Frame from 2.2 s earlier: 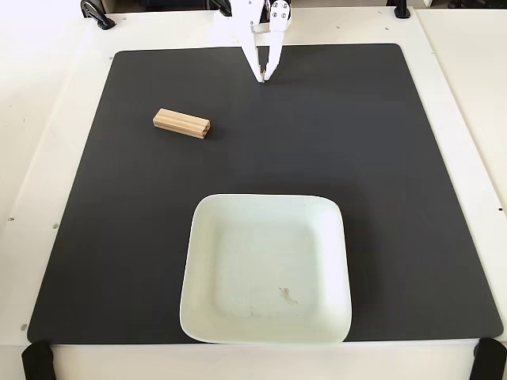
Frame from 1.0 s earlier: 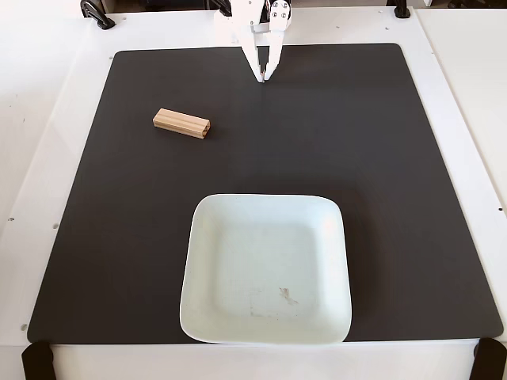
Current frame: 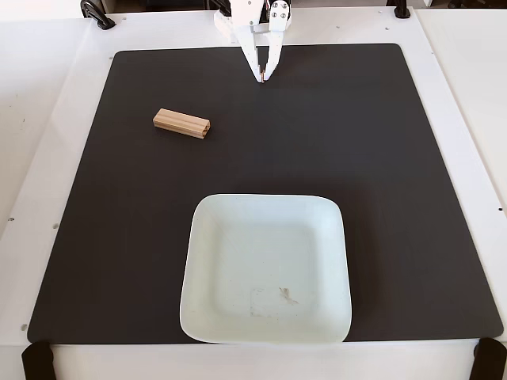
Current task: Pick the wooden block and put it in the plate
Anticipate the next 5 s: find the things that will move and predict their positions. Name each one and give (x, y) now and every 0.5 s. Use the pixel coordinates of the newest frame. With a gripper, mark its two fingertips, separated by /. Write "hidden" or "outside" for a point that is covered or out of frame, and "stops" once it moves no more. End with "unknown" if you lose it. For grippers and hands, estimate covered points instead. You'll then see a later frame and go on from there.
white robot gripper: (260, 82)/(265, 80) (261, 82)/(266, 80) (259, 82)/(265, 80) (254, 56)/(260, 54) (209, 49)/(210, 53) (159, 61)/(153, 75) (166, 98)/(153, 123) (192, 113)/(178, 142) (198, 116)/(183, 145) (193, 116)/(177, 145) (190, 117)/(178, 140)

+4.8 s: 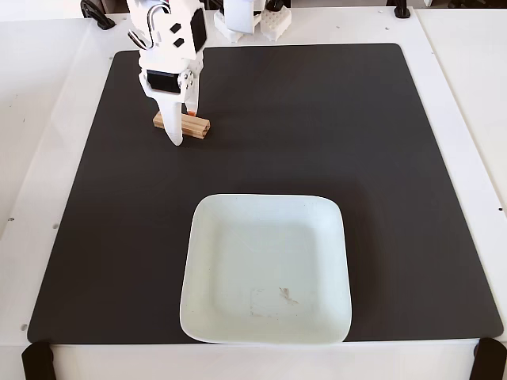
wooden block: (181, 123) (181, 120) (190, 87) (249, 129) (286, 168) (291, 203) (278, 225) (247, 226) (253, 232) (269, 256) (269, 256)
white robot gripper: (192, 117)/(177, 145) (187, 116)/(178, 132) (195, 82)/(194, 97) (239, 130)/(263, 136) (268, 173)/(306, 172) (273, 206)/(310, 205) (262, 227)/(297, 226) (233, 228)/(267, 230) (235, 230)/(280, 230) (239, 228)/(316, 222) (256, 186)/(294, 182)

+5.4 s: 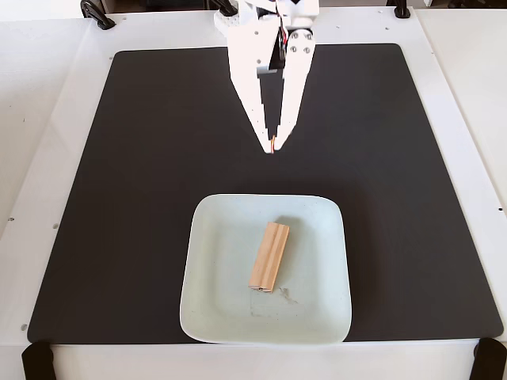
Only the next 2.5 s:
white robot gripper: (269, 153)/(276, 150) (271, 125)/(277, 122) (273, 97)/(278, 95) (273, 81)/(279, 78) stops

